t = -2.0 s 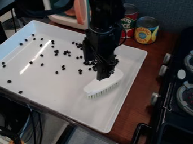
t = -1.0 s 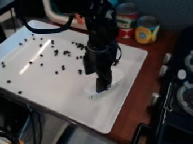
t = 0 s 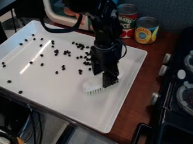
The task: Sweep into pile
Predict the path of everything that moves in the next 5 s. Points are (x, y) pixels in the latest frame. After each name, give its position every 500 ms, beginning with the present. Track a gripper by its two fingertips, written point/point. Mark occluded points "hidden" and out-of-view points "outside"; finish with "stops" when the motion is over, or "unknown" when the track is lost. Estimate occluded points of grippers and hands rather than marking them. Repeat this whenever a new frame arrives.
white scrub brush: (103, 81) (105, 77) (103, 69) (93, 62) (77, 58) (67, 53) (58, 48) (45, 47) (40, 48) (67, 41) (97, 48)
black beans: (80, 57) (80, 56) (80, 55) (77, 53) (71, 51) (68, 50) (65, 49) (62, 49) stops
black robot gripper: (96, 74)/(106, 87) (98, 71)/(108, 83) (96, 64)/(108, 75) (84, 58)/(97, 67) (68, 54)/(82, 63) (58, 50)/(72, 57) (50, 44)/(63, 51) (36, 43)/(50, 48) (30, 44)/(44, 51) (59, 40)/(74, 46) (89, 42)/(105, 50)

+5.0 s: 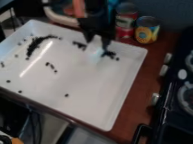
white scrub brush: (97, 48) (117, 56) (126, 60) (124, 60) (118, 57) (103, 52) (88, 48) (73, 46) (58, 45) (44, 44) (50, 40)
white plastic tray: (67, 70) (67, 70) (68, 69) (69, 68) (71, 67) (73, 65) stops
black beans: (61, 50) (61, 50) (61, 50) (62, 49) (62, 48) (60, 47) (55, 46) (50, 46) (44, 45) (37, 45) (36, 45)
black robot gripper: (89, 42)/(105, 50) (108, 54)/(125, 60) (116, 59)/(133, 65) (116, 58)/(132, 65) (110, 56)/(126, 62) (95, 50)/(111, 55) (79, 46)/(95, 51) (64, 44)/(80, 48) (49, 42)/(65, 47) (35, 41)/(51, 46) (42, 40)/(58, 43)

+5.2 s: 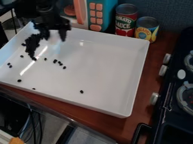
white scrub brush: (55, 38) (81, 44) (87, 62) (92, 80) (87, 87) (65, 79) (49, 70) (46, 60) (58, 50) (65, 50) (61, 55)
black robot gripper: (46, 39)/(63, 41) (73, 46)/(91, 47) (78, 61)/(96, 65) (84, 77)/(101, 83) (79, 83)/(96, 91) (59, 75)/(73, 85) (41, 64)/(55, 73) (38, 55)/(52, 63) (50, 46)/(64, 55) (57, 46)/(71, 55) (53, 52)/(66, 60)

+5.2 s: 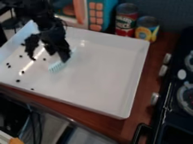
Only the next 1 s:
white scrub brush: (59, 58) (39, 52) (36, 52)
black beans: (35, 44) (33, 42) (32, 41)
black robot gripper: (52, 55)/(65, 63) (31, 49)/(45, 56) (27, 48)/(40, 55)

